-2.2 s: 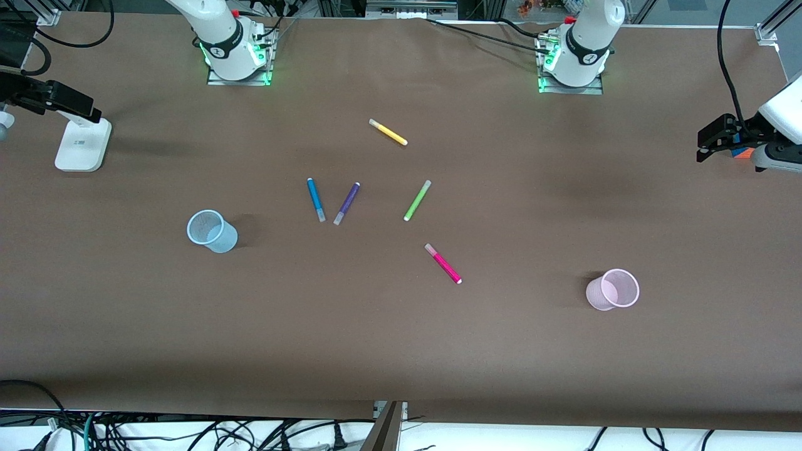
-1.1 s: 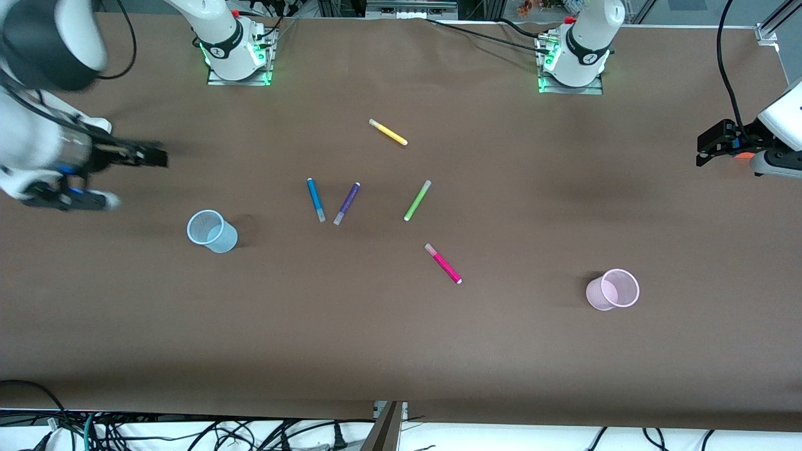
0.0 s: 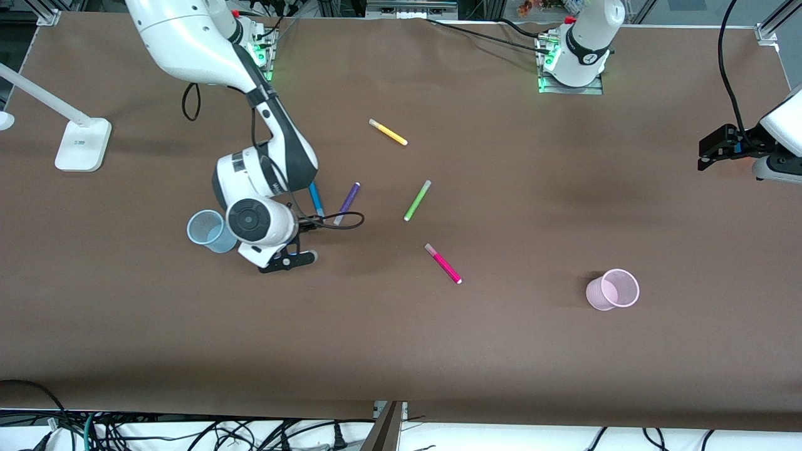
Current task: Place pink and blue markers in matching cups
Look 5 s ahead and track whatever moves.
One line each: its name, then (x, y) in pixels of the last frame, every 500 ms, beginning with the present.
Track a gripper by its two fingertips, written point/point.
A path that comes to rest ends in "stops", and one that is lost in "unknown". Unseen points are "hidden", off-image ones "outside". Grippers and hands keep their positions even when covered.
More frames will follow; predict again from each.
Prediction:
blue marker: (316, 199) (316, 199) (316, 199) (316, 199) (316, 199) hidden hidden (228, 246) (207, 241) (207, 234) (210, 227)
robot's left gripper: (701, 166)/(756, 174) (702, 166)/(756, 174) (701, 166)/(756, 174) (701, 166)/(756, 174) (694, 167)/(748, 176) (598, 213)/(641, 220) (504, 264)/(540, 251) (447, 278)/(473, 256) (433, 269)/(458, 248) (431, 261)/(445, 250) (432, 258)/(437, 254)
robot's right gripper: (278, 233)/(312, 226) (297, 223)/(329, 214) (298, 219)/(327, 211) (311, 216)/(317, 215) (314, 223)/(320, 222) (316, 234)/(322, 233) (280, 246)/(286, 242) (235, 254)/(239, 249) (210, 250)/(213, 243) (207, 233)/(209, 226) (211, 227)/(211, 220)

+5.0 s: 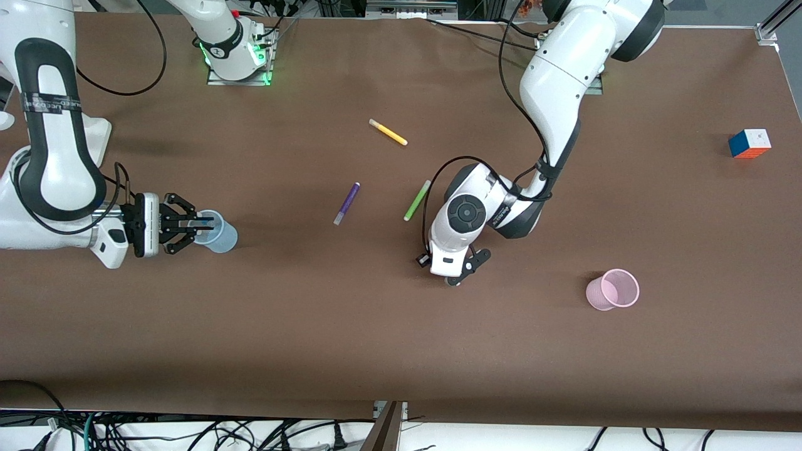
robot's left gripper: (432, 258)/(437, 254) (481, 254)/(487, 251) (551, 238)/(558, 238) (620, 230)/(628, 232) (659, 250)/(666, 254) (652, 265)/(658, 270) (647, 266)/(657, 275) (632, 258)/(664, 284) (655, 236)/(706, 252) (712, 200)/(772, 204) (706, 177)/(760, 175)
robot's right gripper: (211, 227)/(211, 220) (207, 239)/(209, 214) (162, 232)/(181, 204) (140, 208)/(177, 199) (105, 149)/(148, 148) (64, 121)/(114, 122) (52, 113)/(103, 117) (53, 110)/(104, 115) (52, 113)/(103, 118) (45, 113)/(96, 119) (45, 114)/(96, 120)

